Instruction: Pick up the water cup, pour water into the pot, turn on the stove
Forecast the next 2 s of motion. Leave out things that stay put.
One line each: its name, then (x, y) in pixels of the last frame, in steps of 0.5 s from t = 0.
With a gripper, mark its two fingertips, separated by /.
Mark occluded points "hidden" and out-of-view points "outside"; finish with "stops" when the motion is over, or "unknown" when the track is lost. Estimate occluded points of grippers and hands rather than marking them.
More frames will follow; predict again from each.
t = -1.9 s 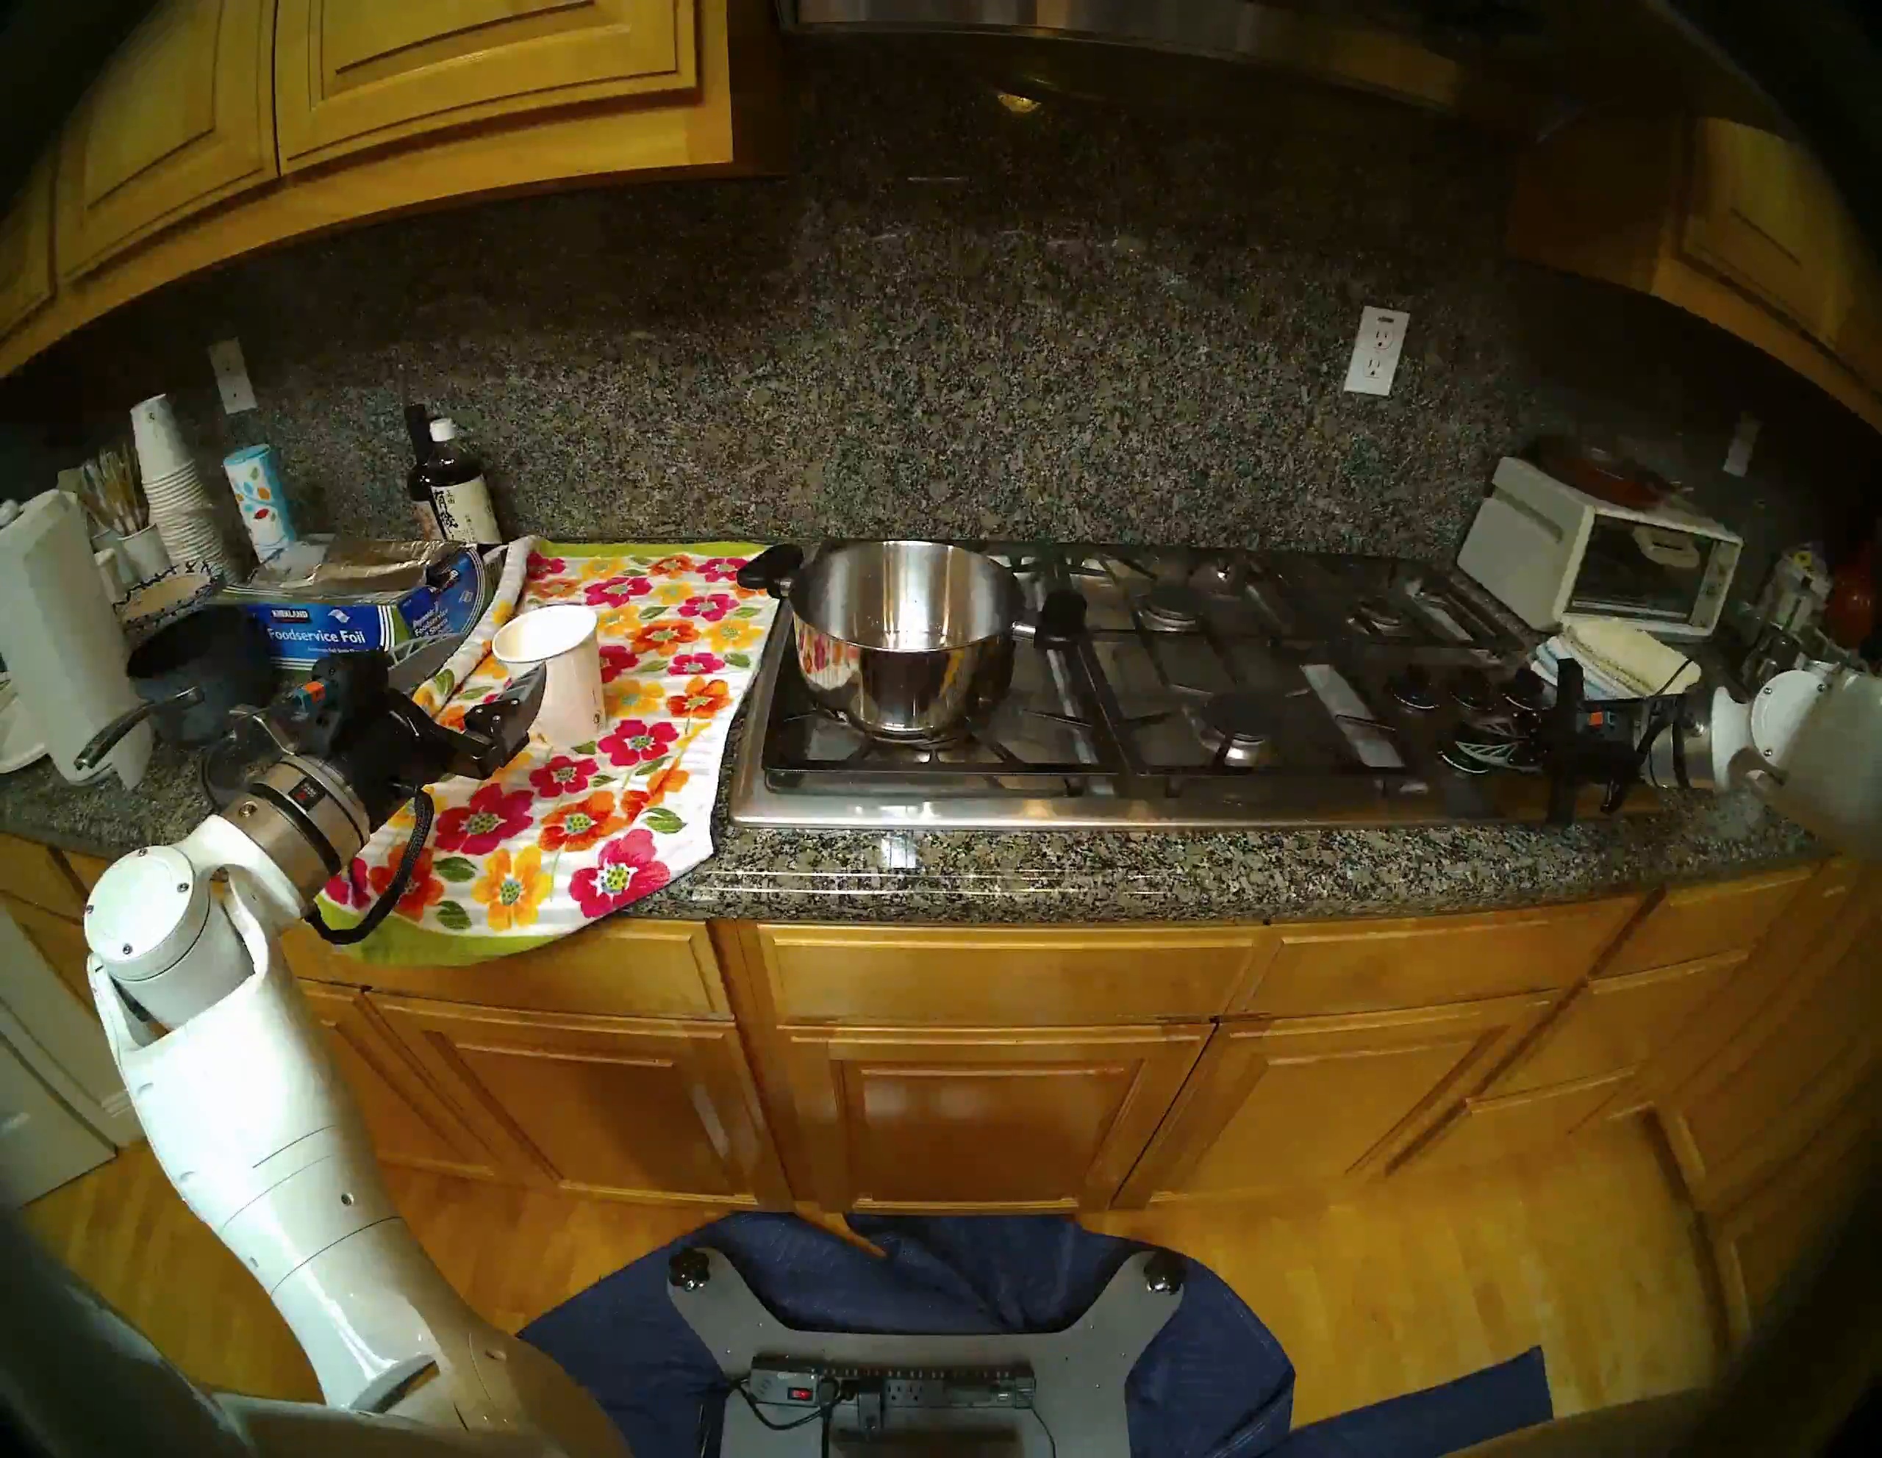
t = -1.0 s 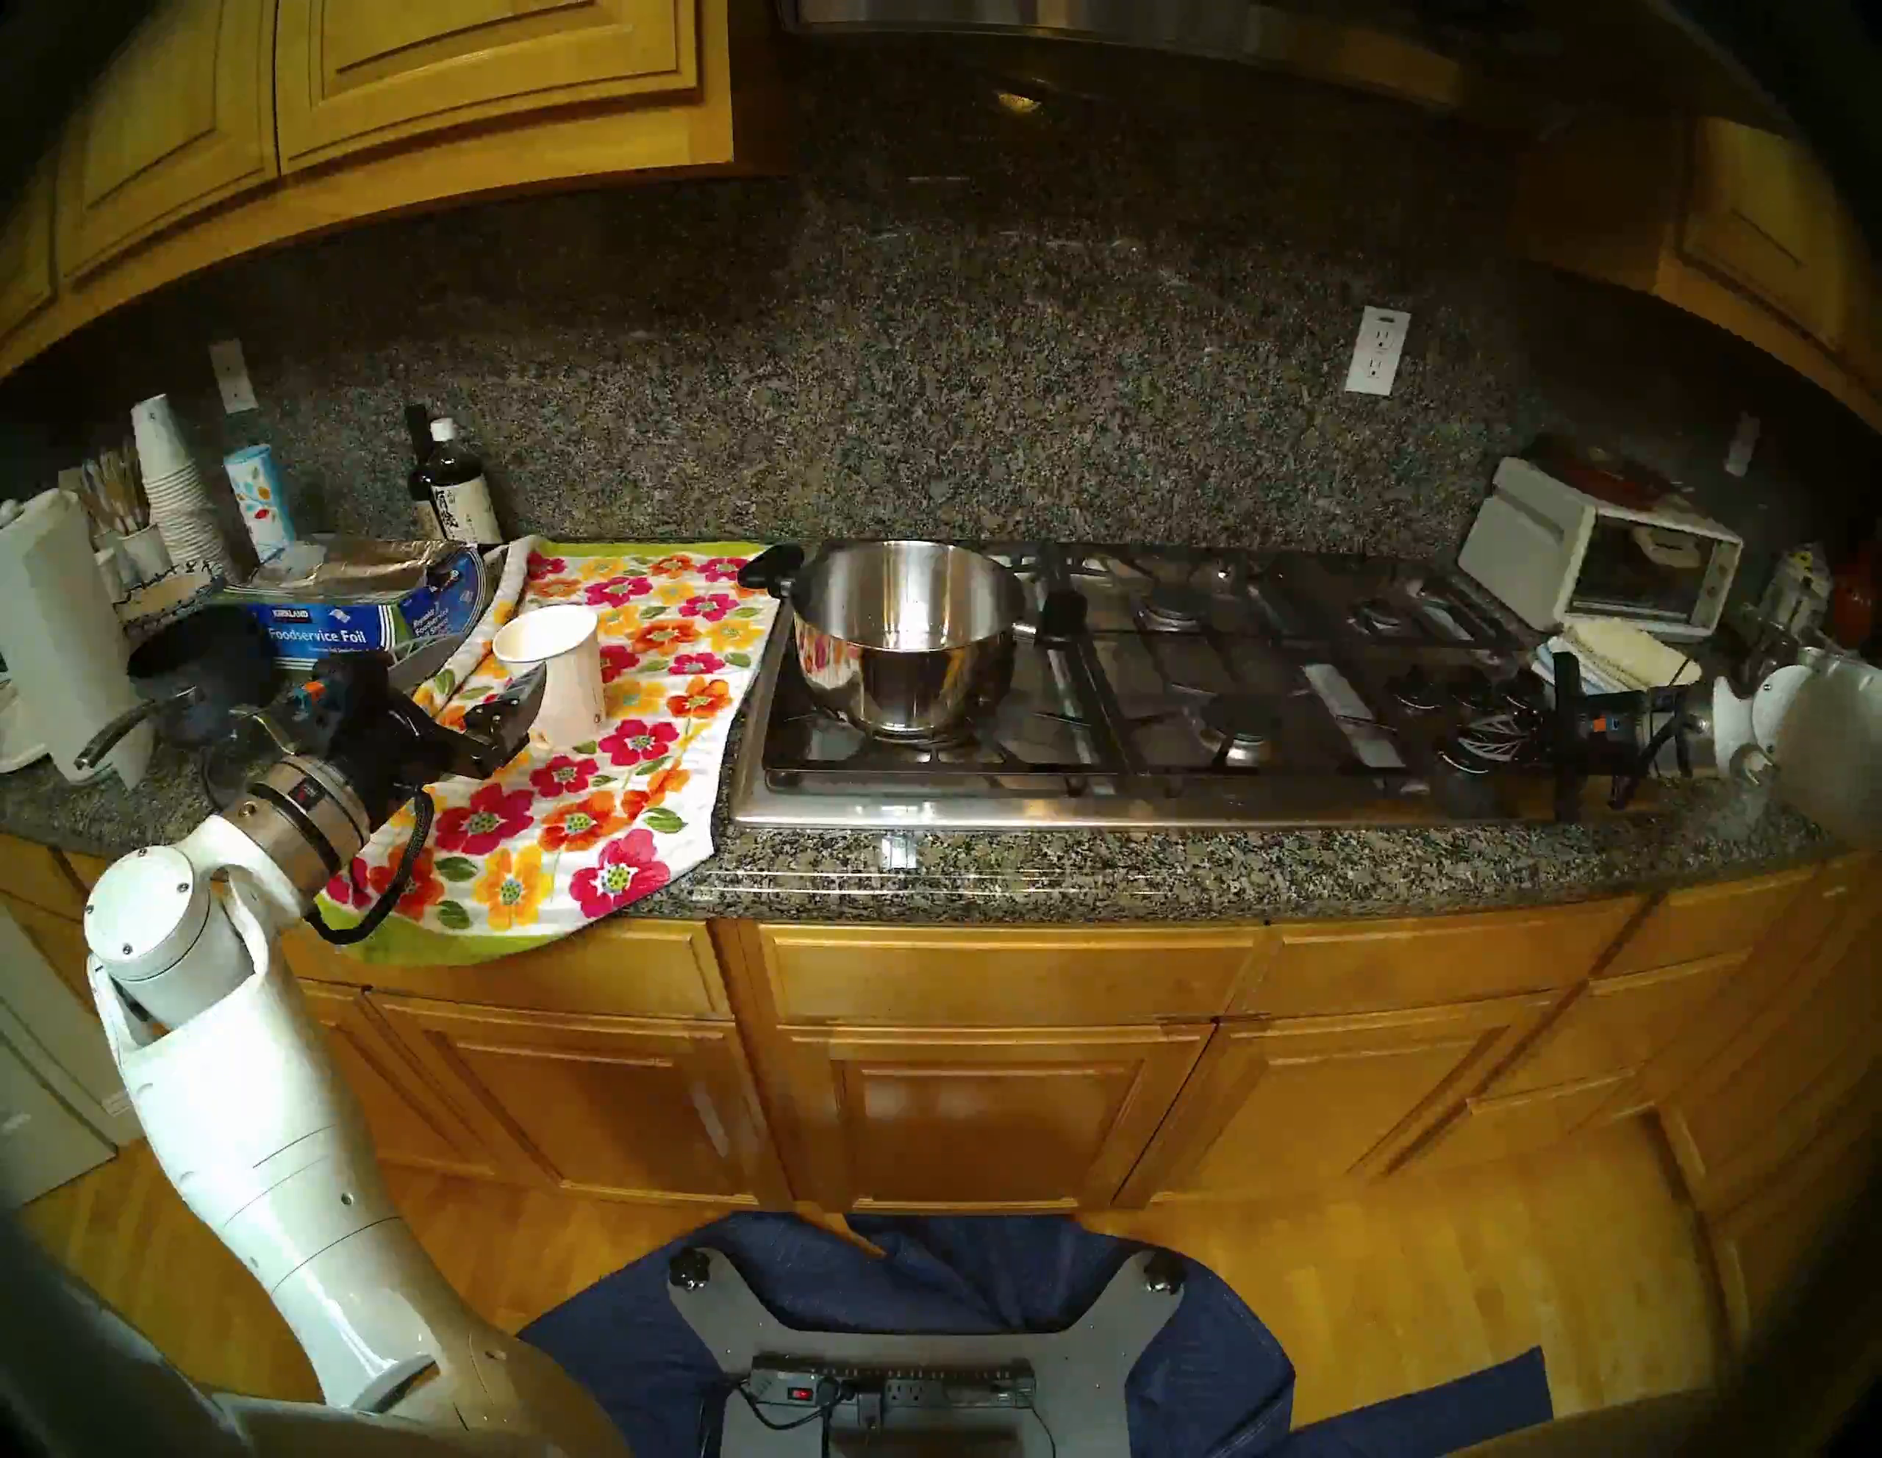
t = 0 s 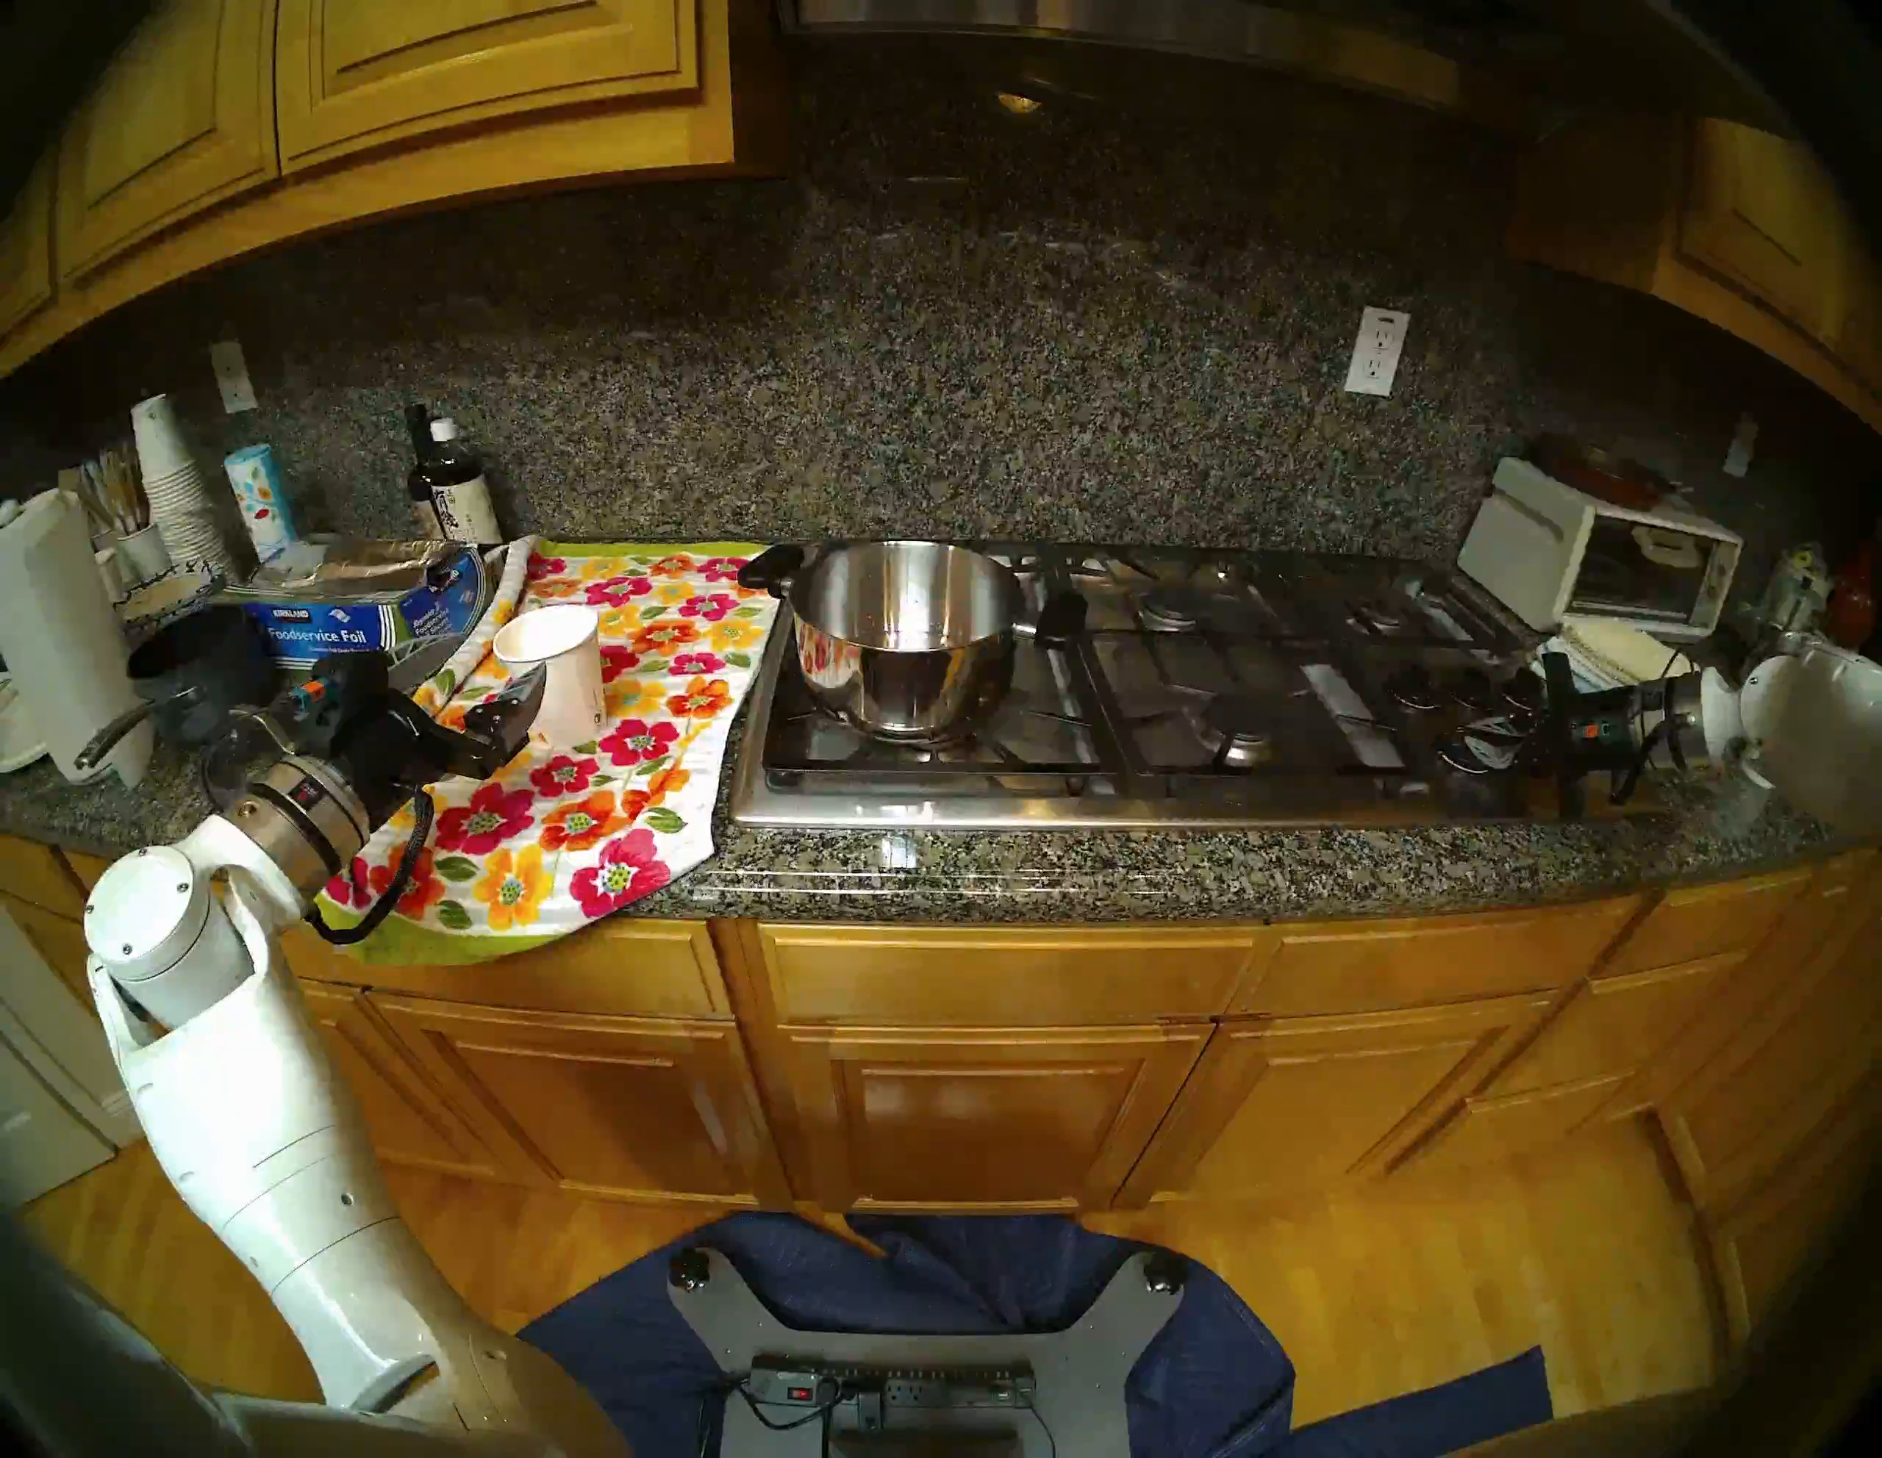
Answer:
robot's right gripper: (1510, 743)/(1510, 745) (1511, 741)/(1511, 743) (1522, 723)/(1523, 725) (1566, 646)/(1583, 731) (1582, 574)/(1591, 662)

